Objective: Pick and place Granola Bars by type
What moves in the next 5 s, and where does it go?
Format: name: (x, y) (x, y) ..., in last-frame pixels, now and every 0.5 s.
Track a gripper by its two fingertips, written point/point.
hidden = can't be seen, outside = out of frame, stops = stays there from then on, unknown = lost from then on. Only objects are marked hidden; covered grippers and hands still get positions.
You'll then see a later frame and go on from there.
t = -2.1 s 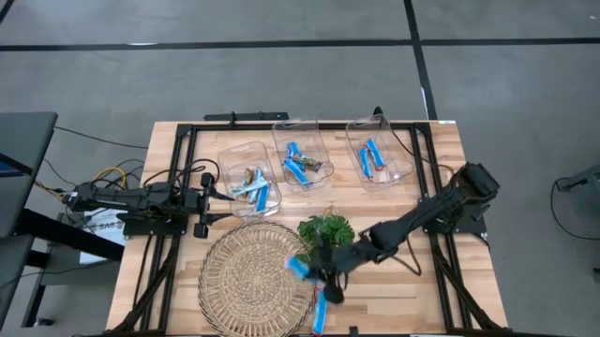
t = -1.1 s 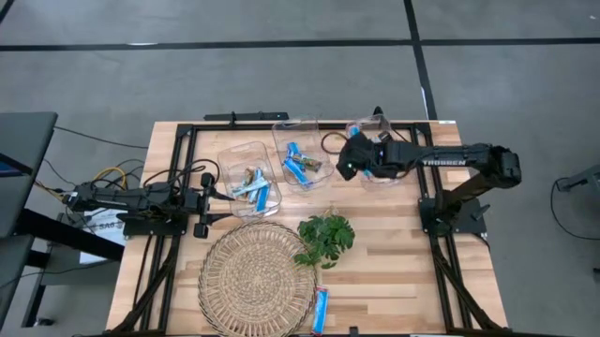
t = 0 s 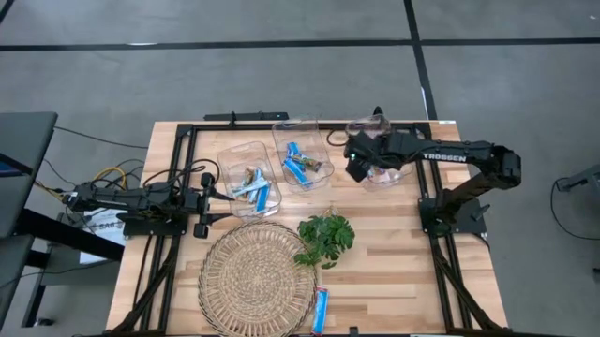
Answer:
blue granola bar: (320, 311) (320, 311) (320, 311) (320, 311) (320, 311) (320, 311) (320, 311) (320, 311) (320, 311) (319, 312) (303, 289)
robot's right gripper: (361, 159)/(371, 149) (336, 188)/(337, 175) (324, 200)/(324, 188) (328, 256)/(325, 244) (339, 291)/(337, 285) (345, 310)/(342, 306) (329, 311)/(320, 297) (330, 316)/(320, 305) (326, 312)/(317, 304) (322, 311)/(317, 307) (314, 303)/(313, 303)

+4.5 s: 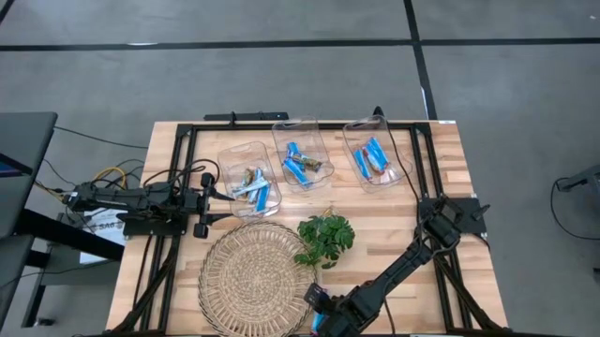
blue granola bar: (319, 312) (303, 289) (288, 267) (273, 244) (300, 187) (327, 130) hidden hidden hidden (371, 154) (371, 154)
robot's right gripper: (322, 311)/(317, 307) (314, 303)/(313, 303) (300, 295)/(299, 294) (271, 242)/(271, 241) (289, 160)/(289, 159) (341, 128)/(342, 126) (370, 128)/(371, 127) (372, 150)/(373, 148) (368, 153)/(375, 146) (330, 189)/(333, 176) (320, 239)/(319, 233)

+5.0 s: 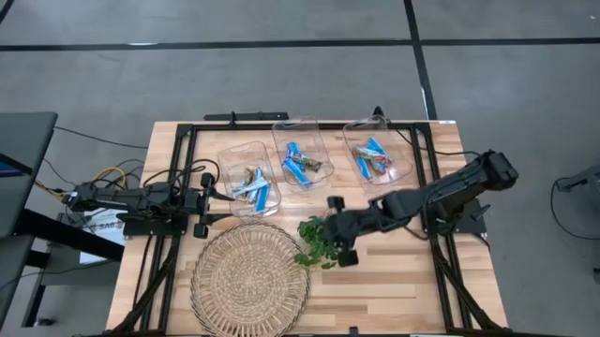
green leafy plant: (325, 240) (325, 240) (325, 240) (332, 237) (342, 234) (347, 231) (352, 227) stops
robot's right gripper: (320, 239)/(319, 233) (302, 261)/(302, 261) (306, 255)/(306, 255) (313, 248)/(313, 248) (322, 245)/(322, 245) (330, 236)/(330, 236) (311, 238)/(311, 237) (310, 229)/(307, 216) (312, 234)/(307, 219) (313, 233)/(309, 222) (310, 229)/(309, 226)

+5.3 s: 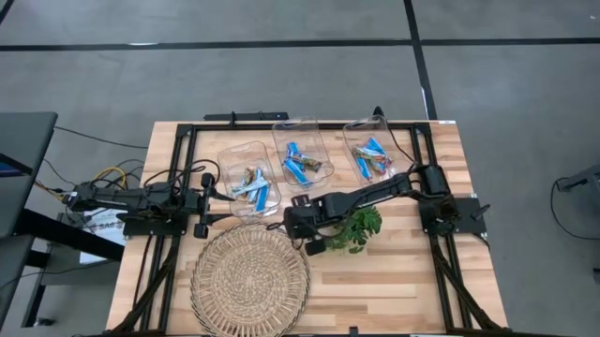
gold granola bar: hidden (268, 214) (250, 195) (242, 193) (238, 196) stops
robot's right gripper: (299, 230)/(299, 228) (275, 223)/(275, 220) (256, 198)/(256, 195) (243, 188)/(243, 186) (245, 190)/(245, 186) (248, 192)/(249, 183) (269, 206)/(269, 194) (332, 221)/(332, 211) (362, 243)/(357, 232) (379, 249)/(372, 239) (386, 249)/(379, 239)

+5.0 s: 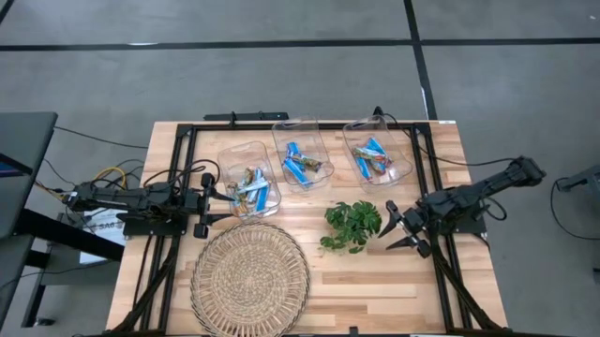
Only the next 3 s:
robot's right gripper: (386, 249)/(379, 239) (379, 239)/(374, 228) stops

